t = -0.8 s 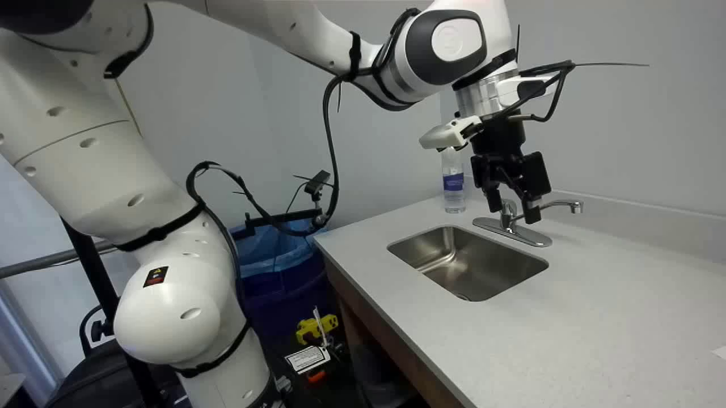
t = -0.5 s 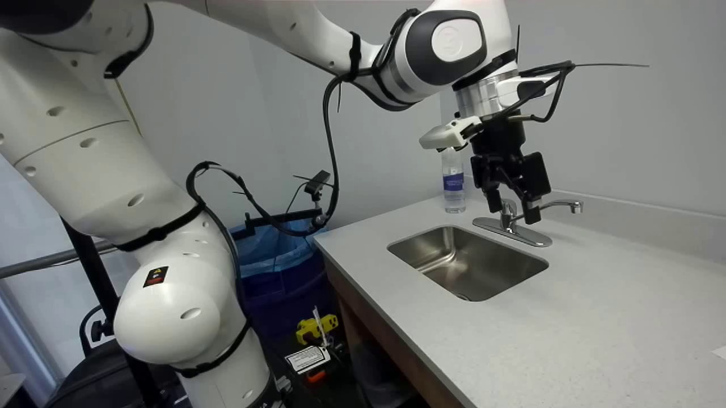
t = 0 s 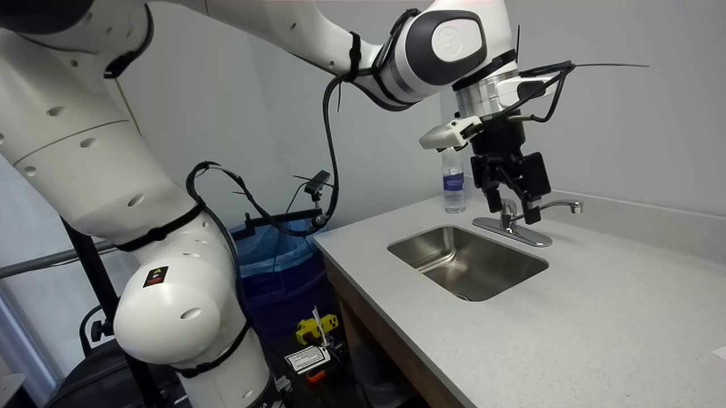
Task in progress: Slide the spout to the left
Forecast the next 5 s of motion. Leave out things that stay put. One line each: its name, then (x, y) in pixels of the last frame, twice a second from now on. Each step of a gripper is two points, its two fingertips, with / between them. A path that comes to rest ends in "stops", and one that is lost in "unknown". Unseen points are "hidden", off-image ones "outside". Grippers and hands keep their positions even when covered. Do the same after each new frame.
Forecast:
gripper: (534, 222)/(499, 212) (533, 222)/(499, 212) (516, 214)/(486, 207) (497, 211)/(474, 203) (498, 213)/(476, 206) (506, 213)/(485, 205) (549, 198)/(527, 188) (573, 190)/(554, 177) (583, 194)/(566, 181) (574, 205)/(559, 191) (565, 209)/(546, 197)

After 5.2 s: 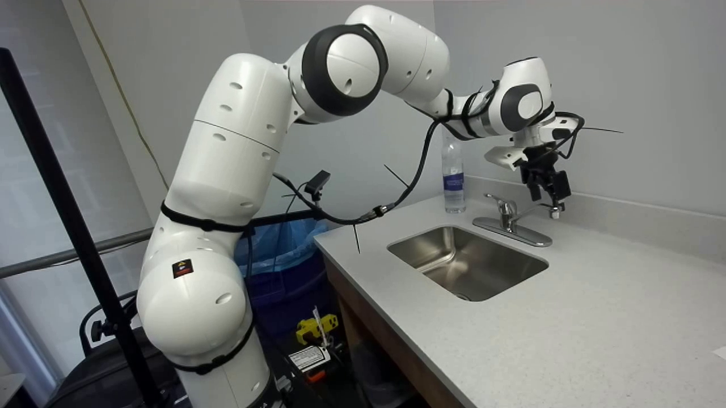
chrome faucet spout: (538, 209) (524, 213) (512, 215) (507, 215) (501, 214) (484, 210) (471, 206) stops
gripper: (559, 212)/(538, 201) (544, 219)/(518, 210) (519, 224)/(490, 217) (516, 225)/(485, 219) (512, 224)/(481, 219) (474, 213)/(447, 207) (452, 206)/(427, 202) (441, 204)/(416, 200) (456, 202)/(430, 199) (474, 201)/(445, 195) (481, 190)/(449, 183)

